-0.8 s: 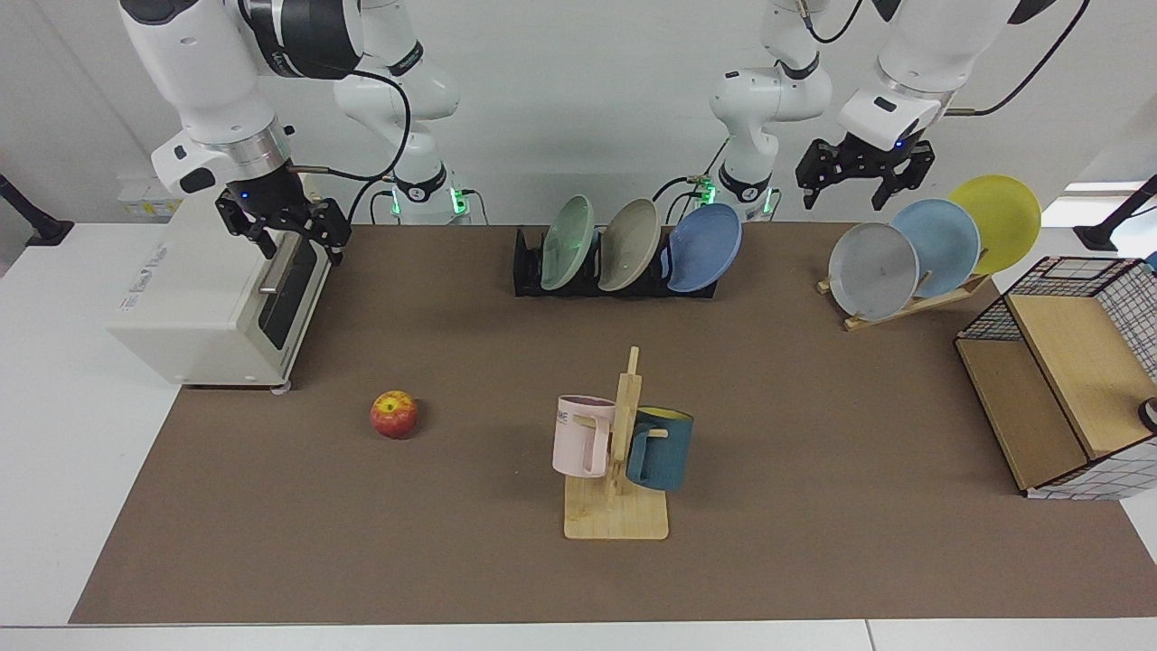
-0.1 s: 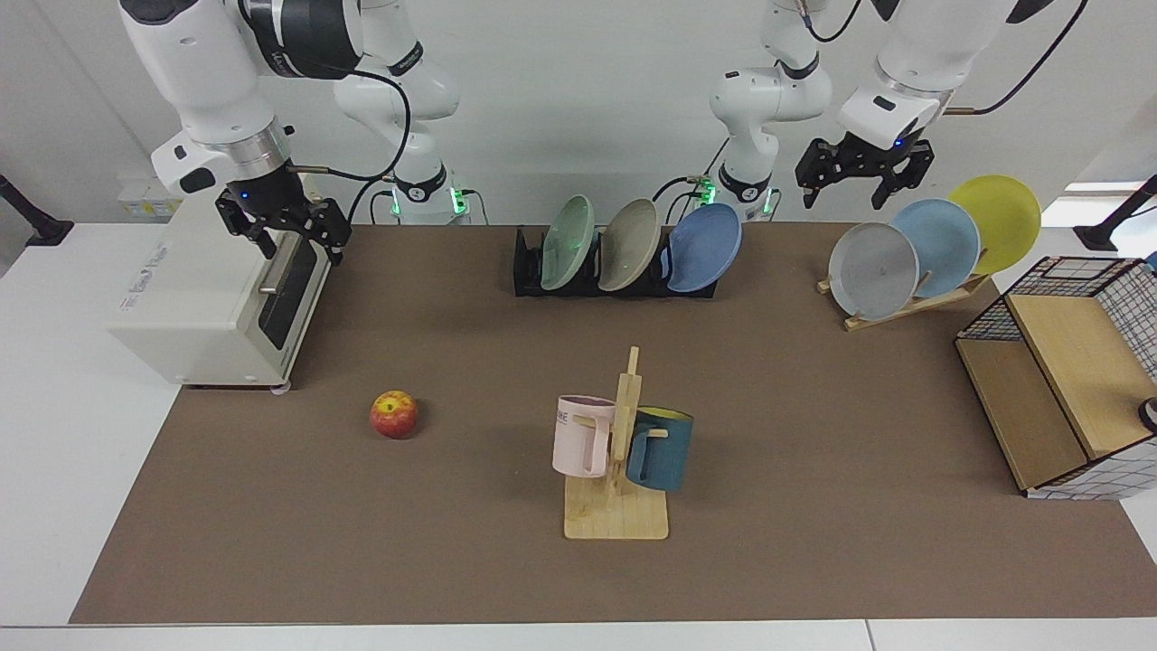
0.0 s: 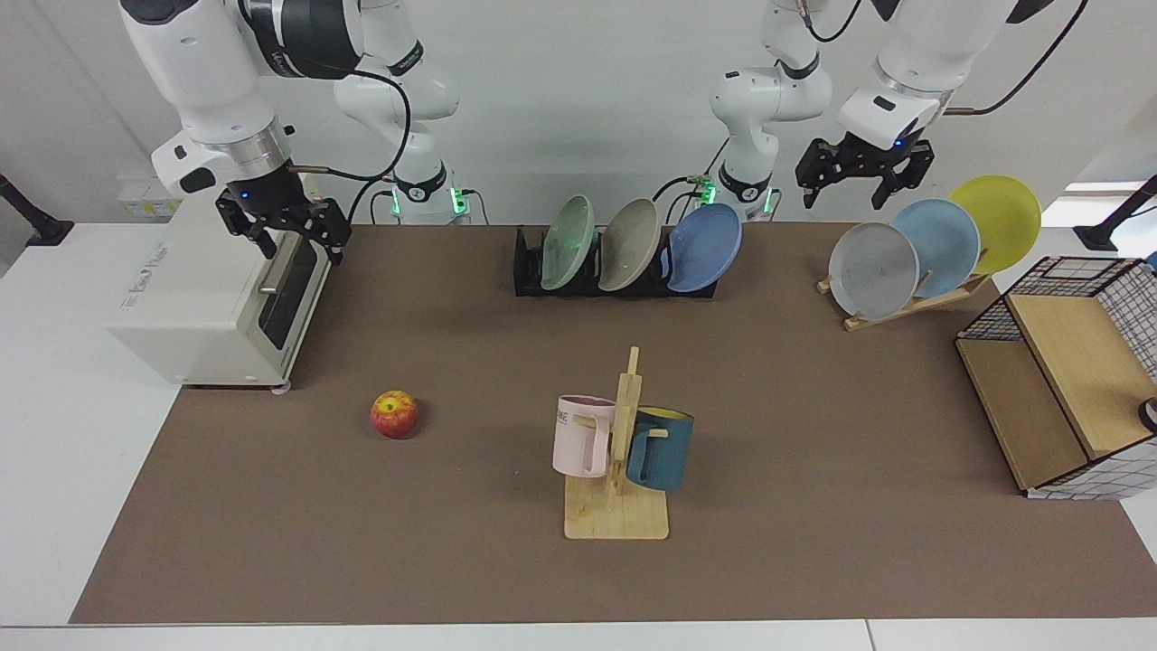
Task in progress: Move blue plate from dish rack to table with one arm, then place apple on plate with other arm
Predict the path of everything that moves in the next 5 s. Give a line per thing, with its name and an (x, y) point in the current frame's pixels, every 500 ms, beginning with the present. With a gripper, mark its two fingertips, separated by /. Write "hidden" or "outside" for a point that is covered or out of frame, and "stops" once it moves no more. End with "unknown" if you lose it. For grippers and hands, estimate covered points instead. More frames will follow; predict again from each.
blue plate: (701, 248) (701, 248) (701, 248) (701, 248) (699, 248) (696, 245) (706, 239) (718, 246) (693, 311) (651, 353) (623, 357)
left gripper: (269, 255)/(338, 262) (270, 255)/(338, 262) (278, 255)/(345, 262) (282, 257)/(349, 264) (287, 277)/(354, 283) (294, 315)/(361, 320) (319, 373)/(384, 377) (357, 417)/(419, 419) stops
right gripper: (806, 208)/(877, 208) (799, 209)/(867, 209) (762, 225)/(825, 228) (715, 243)/(767, 249) (704, 235)/(746, 241) (702, 226)/(729, 232) (720, 216)/(732, 220) (739, 225)/(747, 231) (718, 293)/(723, 300) (674, 335)/(679, 342) (649, 335)/(656, 342)

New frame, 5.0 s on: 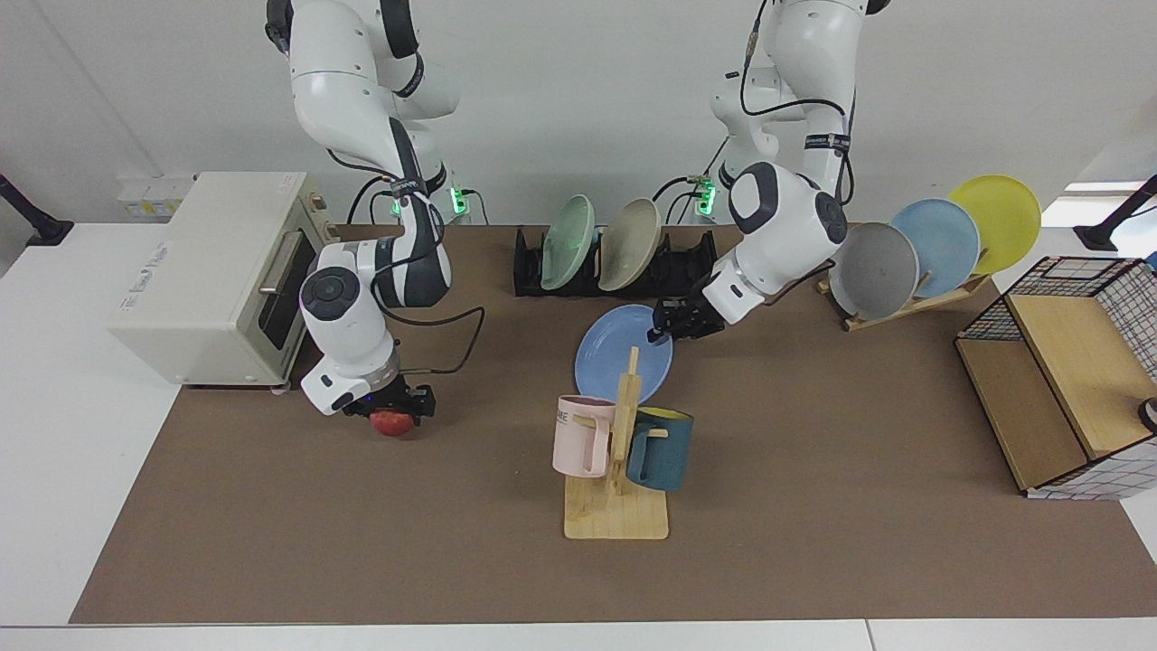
red apple: (392, 412) (376, 385) (365, 349) (382, 338) (456, 322) (539, 310) (594, 330) (608, 352) stops
left gripper: (367, 421)/(418, 423) (349, 392)/(403, 395) (338, 356)/(394, 360) (355, 345)/(411, 348) (430, 328)/(483, 335) (515, 313)/(564, 325) (572, 332)/(617, 344) (585, 353)/(636, 365) (574, 352)/(629, 367) (488, 352)/(549, 361) (358, 351)/(425, 347)
right gripper: (649, 335)/(654, 342) (652, 337)/(675, 345) (706, 302)/(752, 309) (764, 242)/(826, 247) (785, 227)/(852, 232) (796, 225)/(864, 230) (799, 218)/(868, 222) (806, 213)/(875, 217) (811, 211)/(880, 215) stops

